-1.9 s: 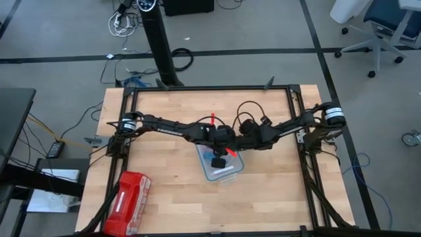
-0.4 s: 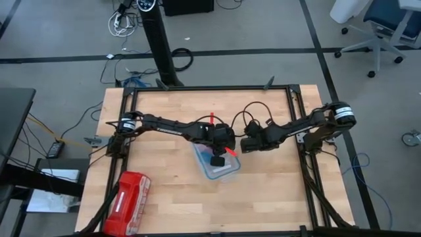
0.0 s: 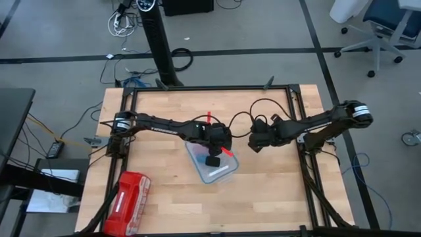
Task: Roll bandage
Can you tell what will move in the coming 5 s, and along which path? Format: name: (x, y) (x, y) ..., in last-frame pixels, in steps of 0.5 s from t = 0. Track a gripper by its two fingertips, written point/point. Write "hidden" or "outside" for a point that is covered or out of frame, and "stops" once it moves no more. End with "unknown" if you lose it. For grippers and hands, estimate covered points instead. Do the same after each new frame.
robot's left gripper: (224, 148)/(224, 148) (207, 157)/(207, 157) (216, 183)/(216, 183) (229, 206)/(229, 206) (225, 178)/(225, 178) (214, 155)/(214, 155) (214, 153)/(214, 153) (214, 153)/(214, 153) (217, 153)/(217, 153) (217, 158)/(217, 158) (215, 158)/(215, 158)
robot's right gripper: (259, 129)/(259, 129) (252, 137)/(252, 137) (242, 141)/(242, 141) (242, 138)/(242, 138) (241, 140)/(241, 140) (237, 141)/(237, 141) (231, 150)/(231, 150) (227, 151)/(227, 151) (228, 149)/(228, 149) (233, 142)/(233, 142) (232, 145)/(232, 145)

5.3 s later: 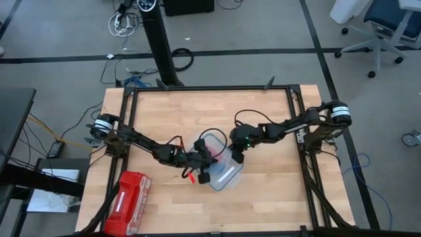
clear plastic container with blue-rimmed lid: (216, 161) (209, 157) (211, 149) (212, 149) (212, 149) (211, 147) (210, 138) (211, 138) (210, 141) stops
robot's left gripper: (215, 160)/(215, 160) (215, 155)/(215, 155) (215, 153)/(215, 153) (216, 154)/(216, 154) (216, 154)/(216, 154) (216, 155)/(216, 155) (216, 154)/(216, 154) (218, 156)/(218, 156) (217, 153)/(217, 153) (211, 136)/(211, 136) (206, 126)/(206, 126)
robot's right gripper: (227, 152)/(227, 152) (226, 159)/(226, 159) (226, 163)/(226, 163) (225, 160)/(225, 160) (225, 159)/(225, 159) (227, 158)/(227, 158) (216, 155)/(216, 155) (218, 157)/(218, 157) (221, 159)/(221, 159) (222, 164)/(222, 164) (217, 159)/(217, 159)

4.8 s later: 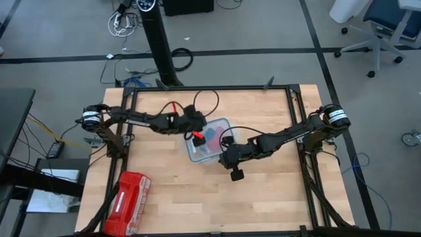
clear plastic container with blue-rimmed lid: (210, 142) (212, 145) (215, 147) (215, 148) (214, 148) (216, 148) (220, 148) stops
robot's left gripper: (206, 126)/(206, 126) (206, 131)/(206, 131) (211, 134)/(211, 134) (204, 150)/(204, 150) (184, 157)/(184, 157) (191, 155)/(191, 155) (199, 156)/(199, 156) (201, 156)/(201, 156) (203, 156)/(203, 156) (209, 150)/(209, 150) (209, 150)/(209, 150)
robot's right gripper: (220, 162)/(220, 162) (217, 150)/(217, 150) (223, 150)/(223, 150) (225, 152)/(225, 152) (224, 151)/(224, 151) (225, 152)/(225, 152) (225, 153)/(225, 153) (225, 153)/(225, 153) (224, 153)/(224, 153) (224, 153)/(224, 153) (239, 140)/(239, 140)

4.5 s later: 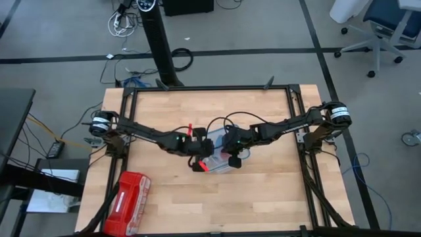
clear plastic container with blue-rimmed lid: (223, 149) (222, 150) (221, 151) (220, 152) (220, 152) (220, 152) (220, 148) (221, 144) (218, 139) (215, 136) (213, 135)
robot's left gripper: (209, 150)/(209, 150) (209, 150)/(209, 150) (208, 151)/(208, 151) (207, 151)/(207, 151) (209, 150)/(209, 150) (210, 151)/(210, 151) (209, 151)/(209, 151) (209, 152)/(209, 152) (212, 151)/(212, 151) (209, 135)/(209, 135) (203, 119)/(203, 119)
robot's right gripper: (224, 153)/(224, 153) (239, 140)/(239, 140) (244, 139)/(244, 139) (240, 147)/(240, 147) (242, 147)/(242, 147) (232, 171)/(232, 171) (224, 170)/(224, 170) (221, 163)/(221, 163) (222, 160)/(222, 160) stops

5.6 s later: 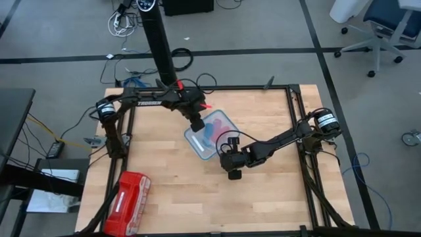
clear plastic container with blue-rimmed lid: (212, 135) (214, 136) (216, 138) (217, 139) (219, 140) (221, 140) (223, 139) (226, 139) stops
robot's left gripper: (199, 119)/(199, 119) (205, 124)/(205, 124) (208, 129)/(208, 129) (211, 133)/(211, 133) (212, 133)/(212, 133) (206, 135)/(206, 135) (204, 141)/(204, 141) (208, 142)/(208, 142) (207, 146)/(207, 146) (201, 145)/(201, 145) (203, 137)/(203, 137)
robot's right gripper: (225, 157)/(225, 157) (224, 155)/(224, 155) (224, 155)/(224, 155) (222, 153)/(222, 153) (221, 154)/(221, 154) (236, 154)/(236, 154) (241, 142)/(241, 142) (245, 141)/(245, 141) (248, 139)/(248, 139) (252, 139)/(252, 139) (254, 135)/(254, 135)

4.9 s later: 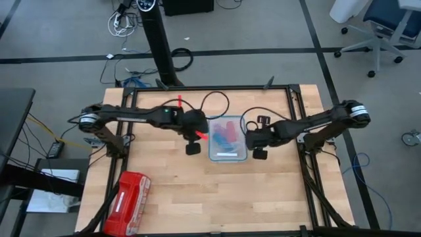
robot's left gripper: (202, 139)/(202, 139) (204, 143)/(204, 143) (191, 148)/(191, 148) (172, 148)/(172, 148) (164, 153)/(164, 153) (162, 156)/(162, 156) (162, 162)/(162, 162) (163, 158)/(163, 158) stops
robot's right gripper: (253, 136)/(253, 136) (256, 136)/(256, 136) (265, 139)/(265, 139) (271, 147)/(271, 147) (274, 154)/(274, 154) (273, 157)/(273, 157) (269, 159)/(269, 159) (267, 151)/(267, 150) stops

